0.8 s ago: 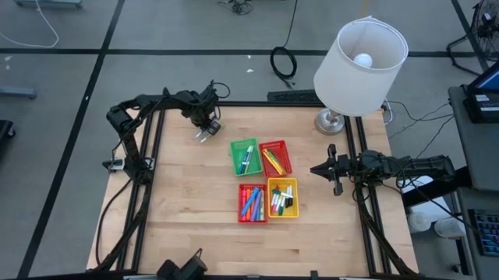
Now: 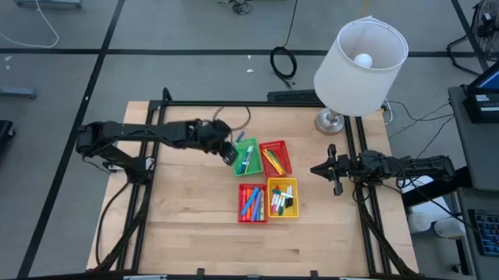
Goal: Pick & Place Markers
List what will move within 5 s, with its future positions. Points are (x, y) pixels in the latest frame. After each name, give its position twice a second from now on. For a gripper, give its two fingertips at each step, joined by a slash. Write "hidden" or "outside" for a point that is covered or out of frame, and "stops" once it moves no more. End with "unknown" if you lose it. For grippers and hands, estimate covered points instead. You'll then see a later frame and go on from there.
blue-capped white marker: (235, 145) (248, 154) (249, 156) stops
robot's left gripper: (233, 147)/(233, 147) (250, 158)/(251, 159) (248, 156)/(252, 161) (246, 155)/(252, 162) (216, 146)/(222, 154) (214, 147)/(219, 155) (217, 153)/(222, 161) (218, 154)/(223, 162) (219, 156)/(222, 161) (220, 158)/(221, 159) (212, 151)/(213, 151)

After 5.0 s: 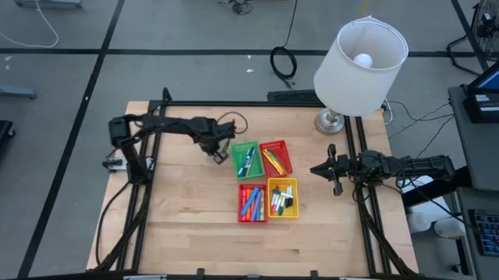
robot's left gripper: (212, 151)/(213, 151) (212, 140)/(212, 140) (237, 149)/(237, 149) (247, 163)/(248, 163) (245, 164)/(247, 165) (240, 156)/(247, 163) (201, 148)/(206, 160) (206, 160)/(206, 173) (191, 154)/(190, 167) (195, 160)/(194, 174) (196, 160)/(195, 174)

